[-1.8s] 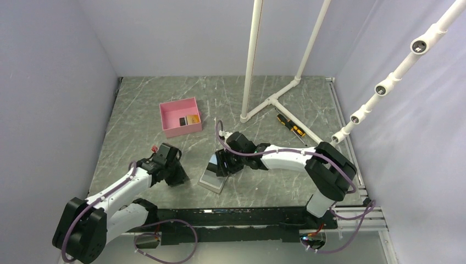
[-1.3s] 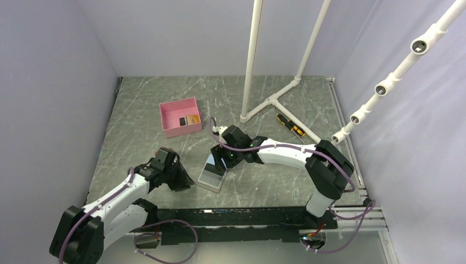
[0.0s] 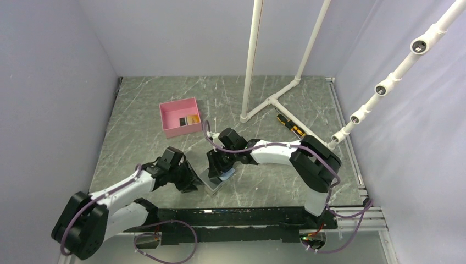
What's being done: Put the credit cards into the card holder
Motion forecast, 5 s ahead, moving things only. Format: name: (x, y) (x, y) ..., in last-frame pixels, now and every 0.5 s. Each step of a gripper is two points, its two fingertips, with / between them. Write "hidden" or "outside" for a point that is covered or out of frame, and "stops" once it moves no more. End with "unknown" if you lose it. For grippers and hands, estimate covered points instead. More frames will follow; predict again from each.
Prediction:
grey card holder: (217, 176) (216, 178) (217, 177) (218, 177) (227, 173) (236, 166) (235, 166) (234, 166) (233, 166) (230, 166) (228, 167)
black credit card: (216, 178) (216, 177) (214, 179) (212, 179) (218, 174) (226, 167) (226, 168) (225, 167) (224, 167) hidden hidden
robot's left gripper: (197, 188)/(203, 183) (196, 191)/(198, 189) (201, 186)/(203, 183) (200, 178)/(204, 174) (207, 170)/(210, 166) (232, 158)/(235, 156) (240, 161)/(245, 157) (212, 173)/(225, 167) (210, 174)/(220, 166) (214, 168)/(223, 162) (229, 165)/(237, 161)
robot's right gripper: (209, 177)/(214, 173) (212, 176)/(214, 174) (208, 178)/(210, 177) (206, 178)/(208, 177) (214, 171)/(220, 171) (236, 160)/(248, 161) (252, 164)/(264, 164) (251, 161)/(260, 161) (252, 158)/(253, 158) (247, 161)/(248, 161) (239, 163)/(239, 163)

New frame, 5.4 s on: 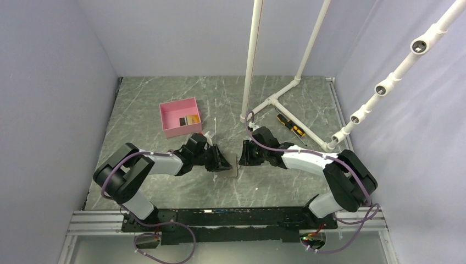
robot's left gripper: (230, 167)/(231, 166) (229, 169)/(229, 169) (229, 169)/(229, 169) (230, 169)/(230, 169) (228, 170)/(228, 170) (229, 169)/(229, 169) (221, 169)/(222, 169) stops
robot's right gripper: (240, 163)/(244, 162) (241, 164)/(244, 163) (240, 163)/(244, 163) (241, 162)/(242, 162) (235, 164)/(235, 164) (230, 167)/(230, 167) (230, 166)/(230, 166) (230, 167)/(230, 167) (229, 165)/(229, 165) (227, 168)/(227, 168) (225, 168)/(225, 168)

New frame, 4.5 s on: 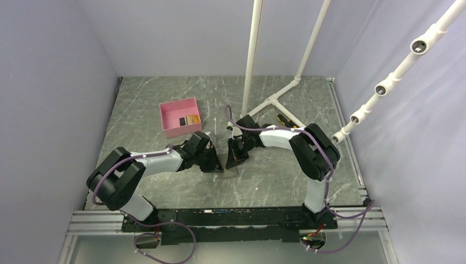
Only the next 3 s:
grey card holder: (229, 167) (229, 166) (229, 165) (231, 164) (232, 163) (277, 151) (281, 149)
robot's left gripper: (223, 170)/(223, 170) (222, 170)/(222, 170) (220, 172)/(221, 172) (212, 163)/(223, 162) (218, 168)/(228, 165) (267, 152)/(269, 151) (251, 148)/(262, 147)
robot's right gripper: (227, 168)/(227, 168) (225, 169)/(226, 169) (222, 162)/(225, 164) (232, 142)/(244, 140) (250, 141)/(269, 138) (268, 141)/(288, 137) (294, 131)/(318, 127)

